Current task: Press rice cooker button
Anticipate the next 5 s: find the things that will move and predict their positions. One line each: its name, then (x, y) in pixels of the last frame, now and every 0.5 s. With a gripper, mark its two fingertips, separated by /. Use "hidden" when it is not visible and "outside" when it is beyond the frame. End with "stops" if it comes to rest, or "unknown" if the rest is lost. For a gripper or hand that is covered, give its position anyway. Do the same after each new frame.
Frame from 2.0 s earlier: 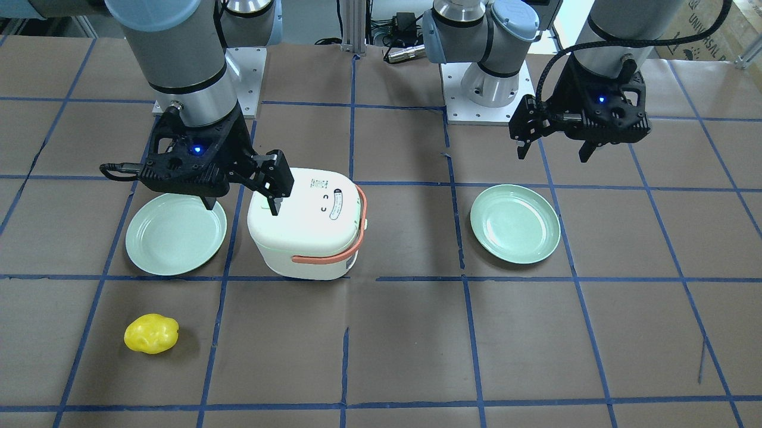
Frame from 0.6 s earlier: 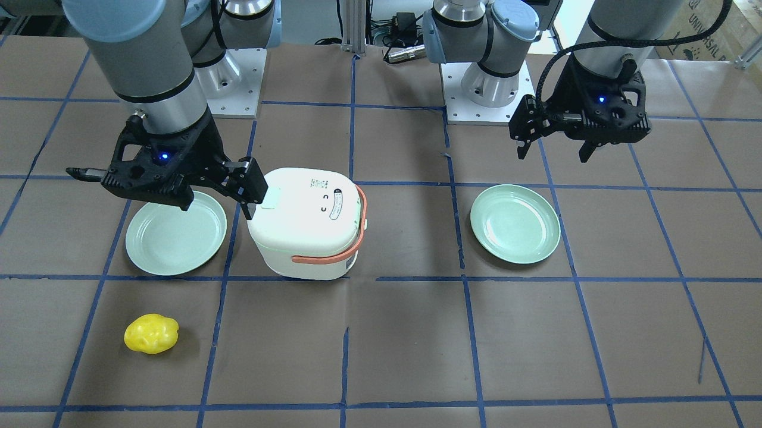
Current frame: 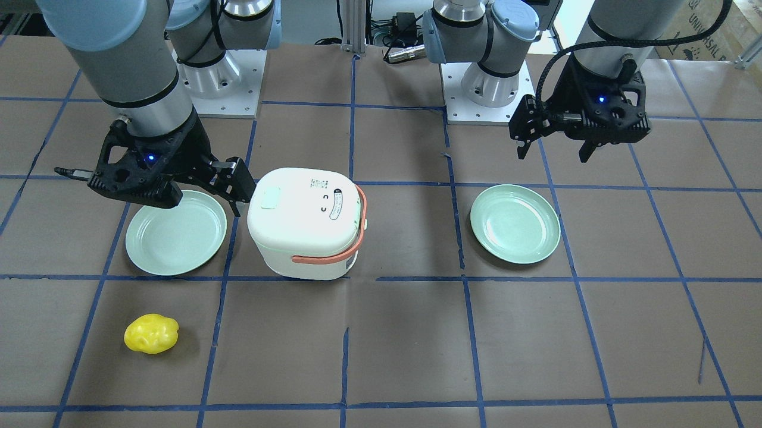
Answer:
left gripper: (170, 206)/(237, 215) (181, 201)/(247, 210) (188, 197)/(253, 204) (184, 194)/(250, 196) (182, 193)/(249, 193) (182, 193)/(249, 193) (182, 193)/(249, 192) (183, 192)/(251, 191) (186, 191)/(254, 190) (202, 189)/(263, 192) (219, 189)/(265, 193)

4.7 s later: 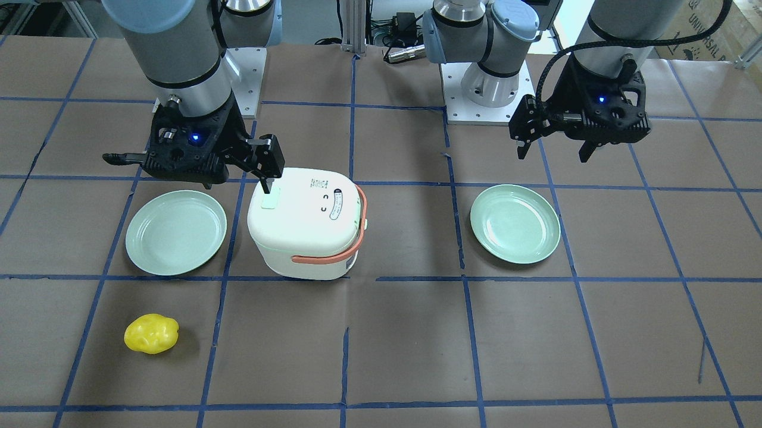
left gripper: (208, 188)/(267, 193) (227, 189)/(264, 193) (245, 191)/(260, 194) (253, 194)/(262, 196) (257, 199)/(265, 199) (261, 203)/(268, 203) (262, 204)/(268, 204) (260, 205)/(266, 206) (247, 204)/(254, 205) (221, 207)/(242, 209) (204, 201)/(242, 204)

